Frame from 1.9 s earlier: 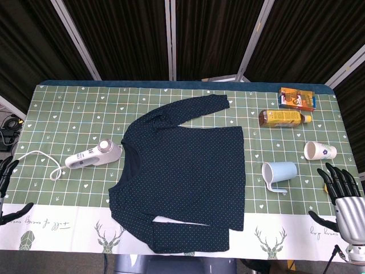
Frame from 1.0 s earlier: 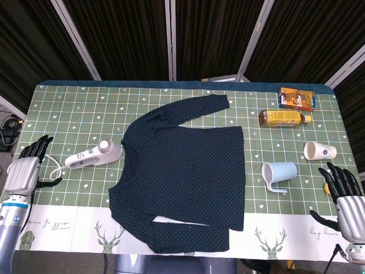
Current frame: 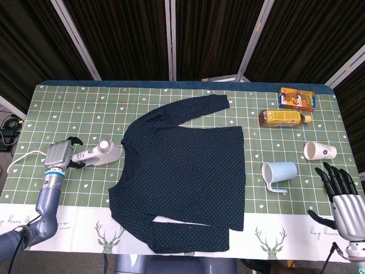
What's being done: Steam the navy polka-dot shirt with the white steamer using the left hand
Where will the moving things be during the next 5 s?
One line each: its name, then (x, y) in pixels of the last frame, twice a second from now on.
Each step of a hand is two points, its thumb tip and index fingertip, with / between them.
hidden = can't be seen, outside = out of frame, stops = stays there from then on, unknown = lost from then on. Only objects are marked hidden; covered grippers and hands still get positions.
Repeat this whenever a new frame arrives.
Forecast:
white handheld steamer: (96, 155) (98, 154) (96, 154) (119, 158) (146, 165) (167, 172) (170, 175) (176, 178) (184, 182) (176, 179) (163, 175)
left robot hand: (85, 165)/(83, 144) (86, 162)/(84, 150) (86, 160)/(84, 148) (105, 162)/(106, 150) (131, 166)/(135, 154) (153, 174)/(158, 161) (156, 176)/(160, 164) (163, 180)/(168, 167) (171, 183)/(176, 171) (162, 181)/(167, 168) (148, 178)/(153, 165)
right robot hand: (308, 211)/(315, 168) (308, 211)/(315, 168) (306, 211)/(312, 168) (308, 210)/(314, 167) (311, 208)/(320, 165) (315, 206)/(325, 163) stops

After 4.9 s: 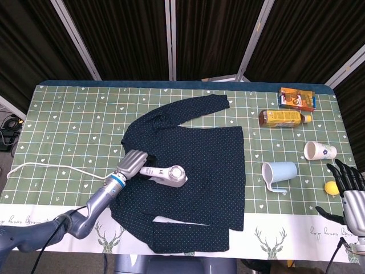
white handheld steamer: (164, 175) (158, 174) (165, 180) (176, 188) (174, 188) (166, 185) (159, 181) (151, 178) (144, 175) (137, 167) (119, 155)
left robot hand: (149, 178)/(155, 166) (144, 177)/(149, 165) (151, 182)/(156, 170) (161, 190)/(167, 177) (160, 189)/(165, 177) (152, 187)/(157, 174) (144, 184)/(149, 172) (137, 182)/(141, 170) (130, 180)/(134, 167) (124, 172)/(126, 159) (106, 162)/(106, 149)

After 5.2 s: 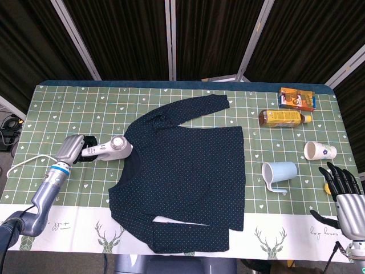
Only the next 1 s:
white handheld steamer: (109, 150) (100, 154) (96, 155)
left robot hand: (96, 158)/(95, 146) (91, 162)/(91, 139) (79, 162)/(73, 127)

